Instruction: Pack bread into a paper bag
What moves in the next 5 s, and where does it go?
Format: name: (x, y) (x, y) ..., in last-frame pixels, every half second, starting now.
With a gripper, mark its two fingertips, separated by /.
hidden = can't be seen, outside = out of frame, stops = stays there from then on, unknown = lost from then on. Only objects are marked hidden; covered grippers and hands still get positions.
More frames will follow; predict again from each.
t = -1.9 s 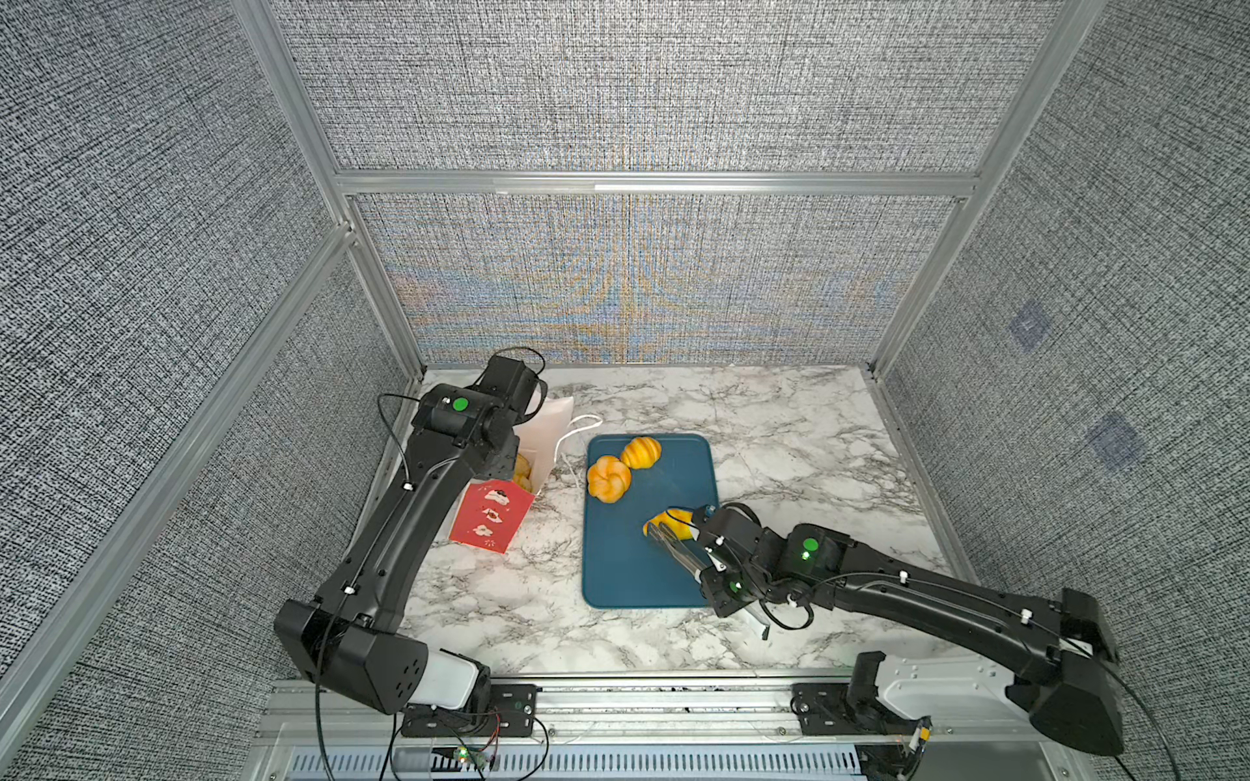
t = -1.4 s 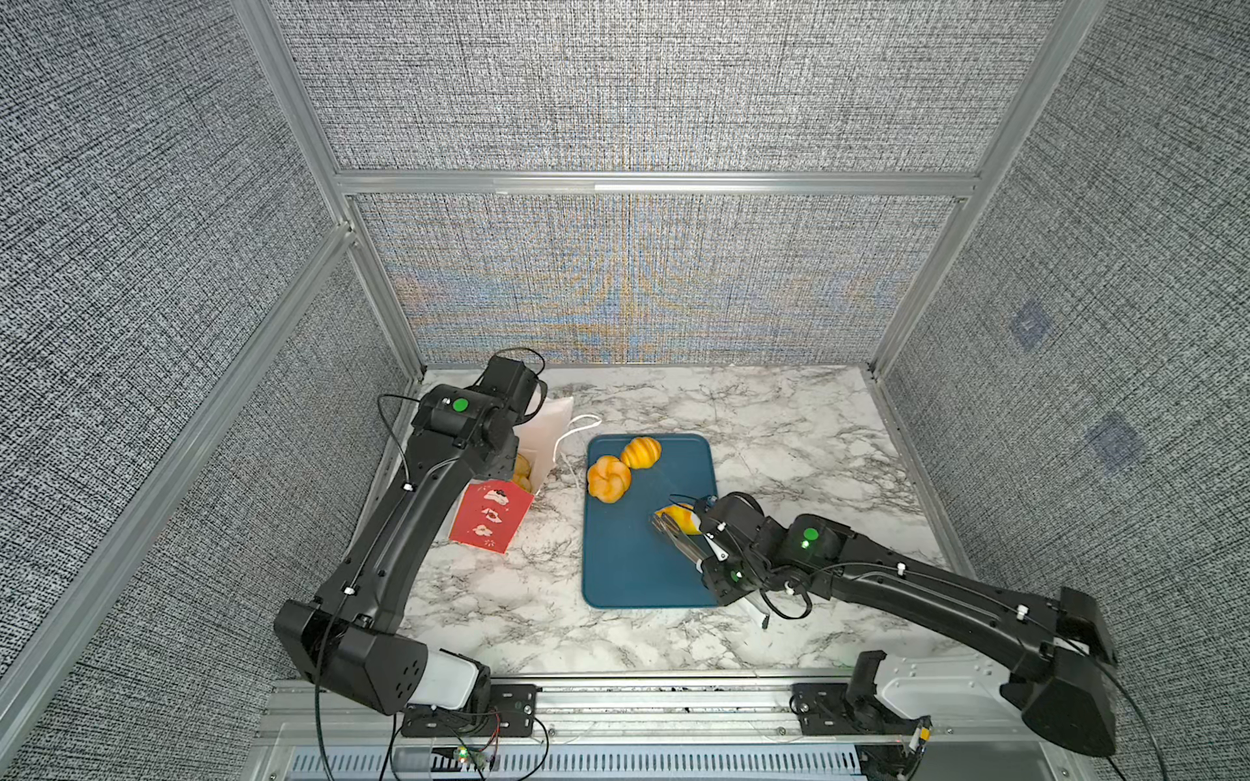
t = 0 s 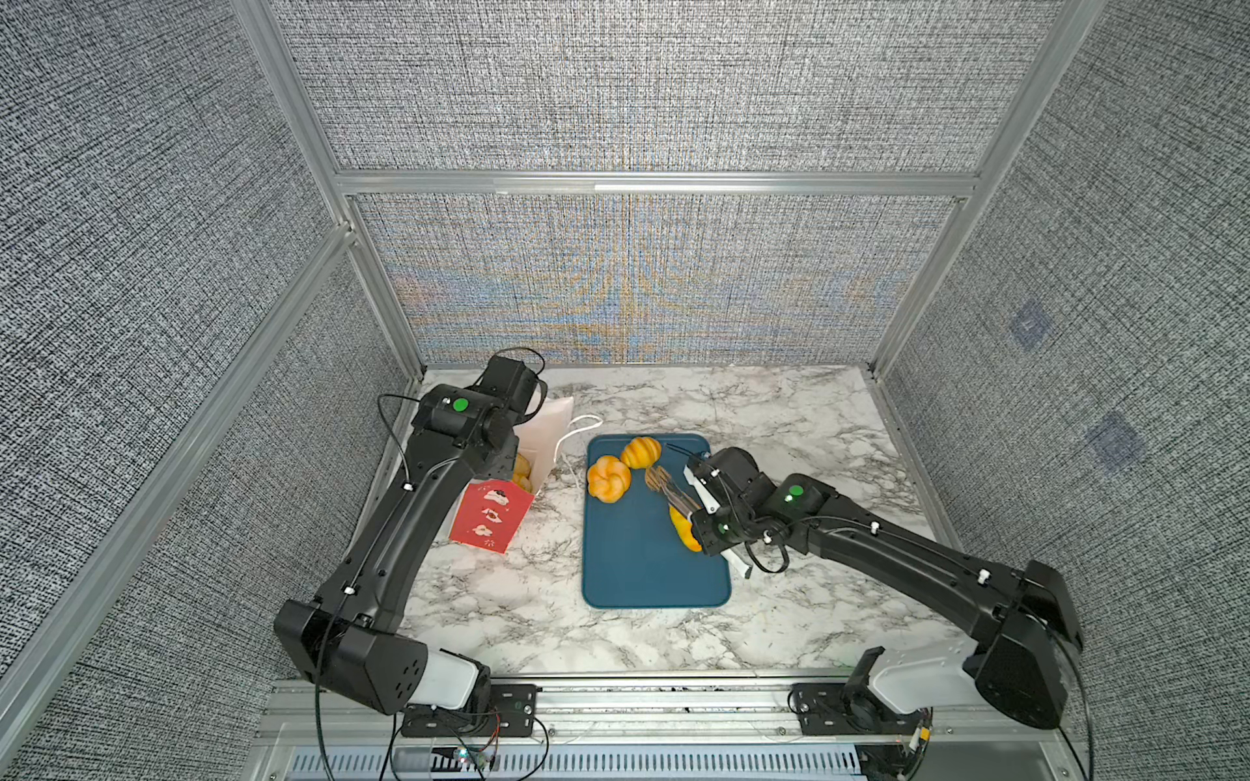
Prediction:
long yellow bread roll: (685, 519) (685, 519) (685, 519) (685, 519) (685, 519) (687, 518) (687, 517) (685, 517) (681, 519) (677, 517) (674, 496)
metal tongs with white handle: (697, 517) (719, 528) (740, 539) (738, 553) (728, 561) (725, 563) (722, 565) (718, 567) (718, 567) (719, 559) (718, 541)
robot's right gripper: (693, 533)/(707, 527) (712, 522)/(728, 517) (732, 545)/(755, 536) (730, 565)/(753, 557) (719, 572)/(744, 562) (719, 579)/(746, 568) (716, 579)/(742, 568) (712, 582)/(738, 572) (714, 584)/(734, 576) (714, 572)/(731, 565) (714, 554)/(729, 548)

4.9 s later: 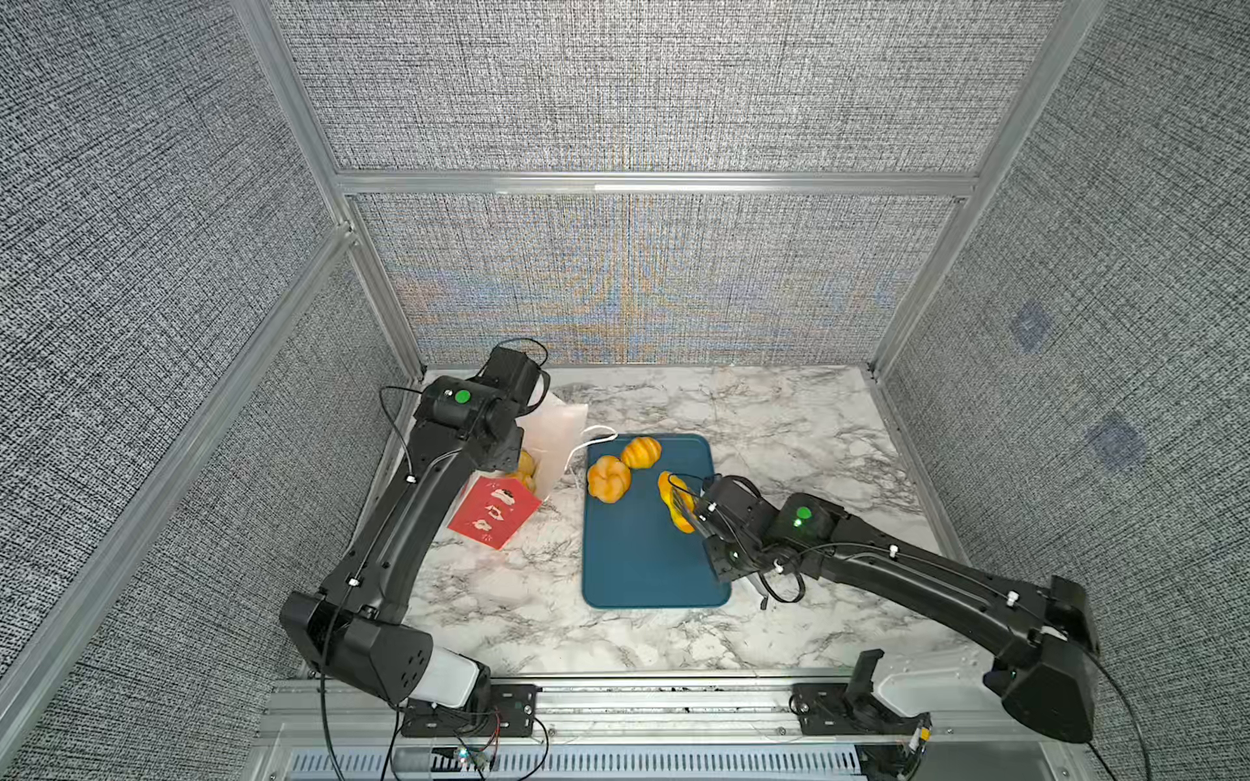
long yellow bread roll: (676, 502) (668, 471) (658, 430) (629, 395) (580, 381) (556, 403) (541, 398) (551, 418) (554, 425) (534, 439) (514, 455)
metal tongs with white handle: (719, 547) (715, 519) (706, 487) (683, 457) (643, 441) (615, 456) (602, 451) (605, 467) (608, 473) (615, 458) (624, 443)
robot's right gripper: (714, 558)/(729, 552) (707, 529)/(722, 524) (702, 494)/(716, 489) (675, 466)/(688, 460) (635, 453)/(648, 446) (608, 468)/(620, 461) (592, 458)/(604, 451) (605, 481)/(616, 474) (605, 485)/(616, 477) (597, 476)/(618, 463) (607, 462)/(628, 449)

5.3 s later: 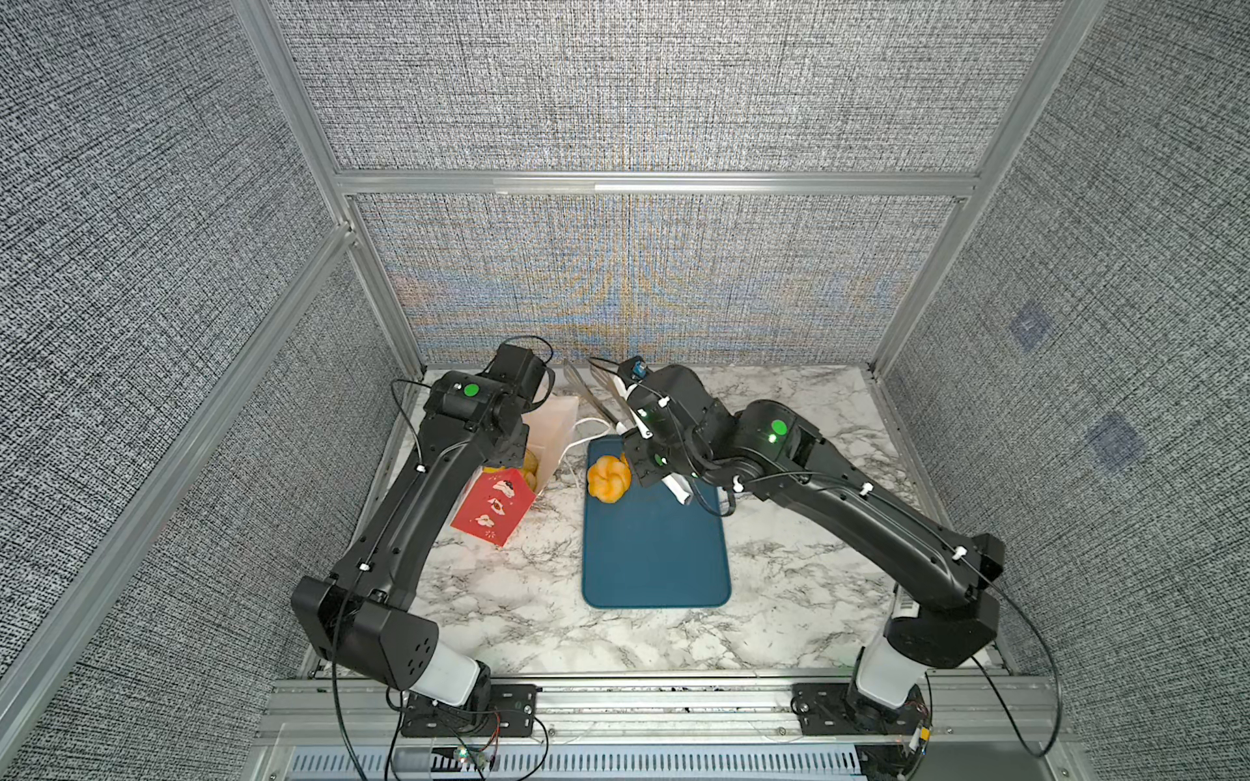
long yellow bread roll: (502, 465) (497, 474) (492, 483) (491, 489) stops
red and white paper bag: (516, 469) (510, 478) (506, 487) (506, 493) stops
metal tongs with white handle: (629, 433) (654, 437) (675, 446) (679, 478) (659, 492) (648, 508) (646, 515) (646, 519) (646, 522) (651, 520) (657, 516)
robot's left gripper: (483, 451)/(486, 452) (473, 458)/(476, 458) (455, 473)/(458, 474) (453, 483)/(457, 483) stops
robot's right gripper: (625, 444)/(647, 432) (652, 439)/(675, 430) (661, 458)/(682, 449) (665, 485)/(685, 478) (648, 499)/(667, 492) (641, 519)/(662, 511) (648, 535)/(669, 527) (640, 528)/(660, 521) (640, 533)/(660, 525) stops

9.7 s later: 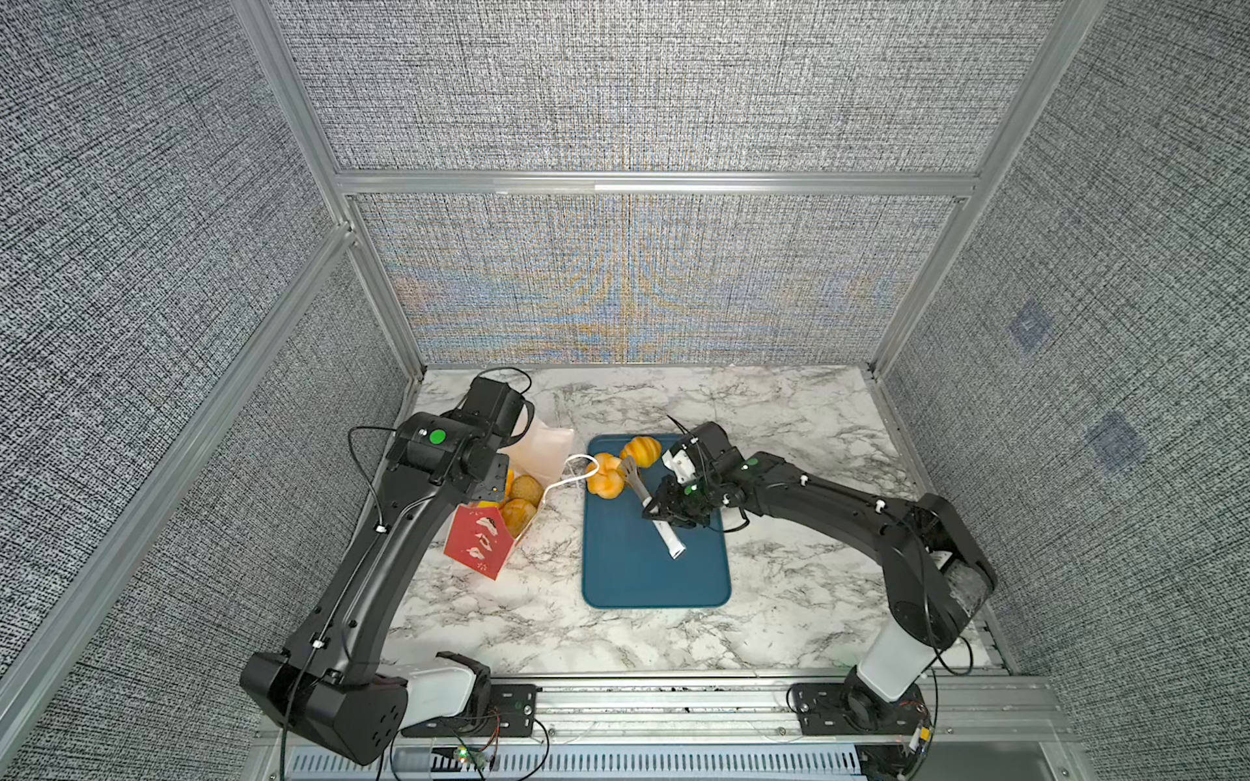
round knotted bread: (605, 474) (599, 468) (609, 451) (627, 397) (606, 387) (574, 387) (549, 390) (547, 410) stops
metal tongs with white handle: (650, 508) (650, 500) (664, 488) (685, 447) (672, 439) (650, 439) (632, 443) (627, 461) (633, 459) (639, 447) (643, 449)
robot's right gripper: (642, 516)/(652, 519) (640, 511)/(649, 514) (655, 495)/(663, 498) (677, 455)/(683, 458) (680, 426)/(686, 429) (644, 428)/(651, 430) (620, 457)/(627, 458) (617, 469)/(624, 470) (622, 466)/(631, 467) (629, 459)/(639, 460) (632, 457)/(643, 459)

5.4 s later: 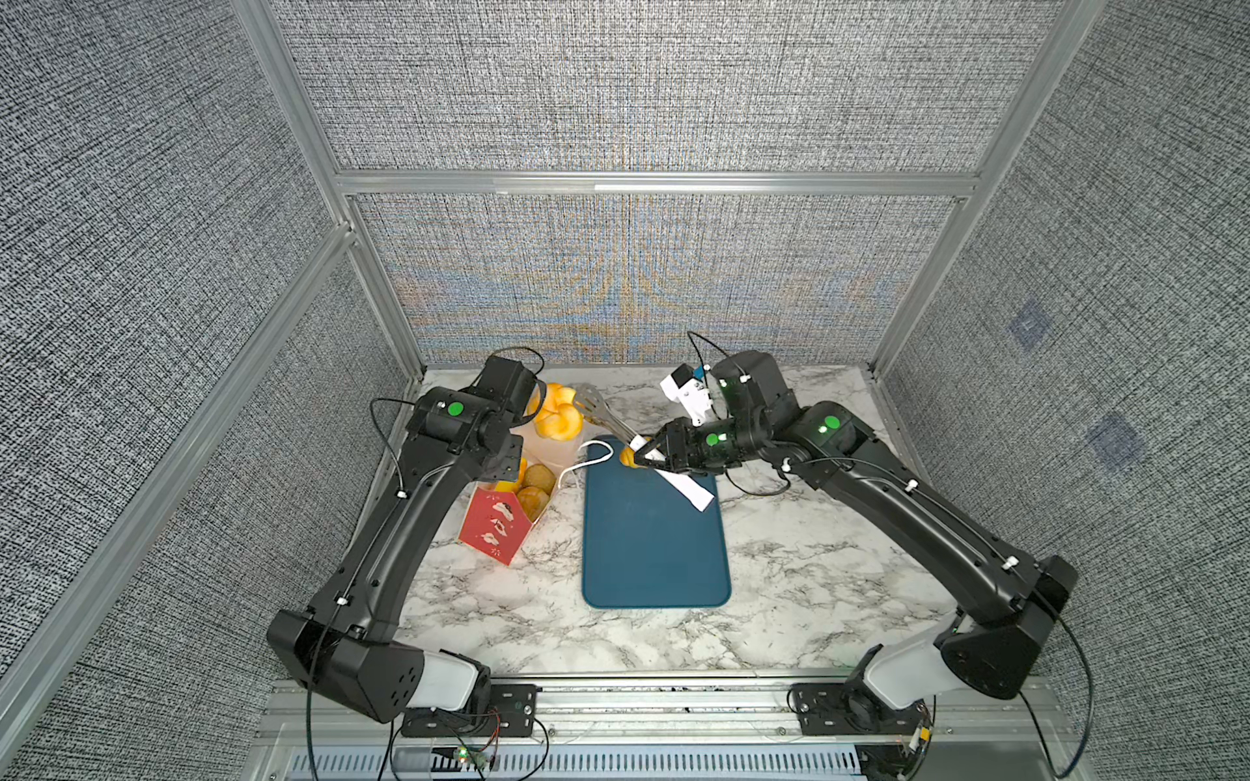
round knotted bread: (557, 412) (527, 480) (511, 492) (508, 494) (508, 494) (503, 496) stops
metal tongs with white handle: (644, 449) (646, 447) (666, 431) (688, 440) (680, 450) (660, 440) (650, 453) (650, 467) (662, 480) stops
robot's right gripper: (635, 458)/(646, 460) (635, 457)/(648, 460) (654, 442)/(668, 444) (682, 448)/(699, 449) (673, 460)/(690, 460) (646, 444)/(659, 444) (643, 464)/(656, 464) (644, 477)/(657, 477) (656, 490)/(669, 490) (640, 480)/(653, 480) (642, 487)/(655, 487)

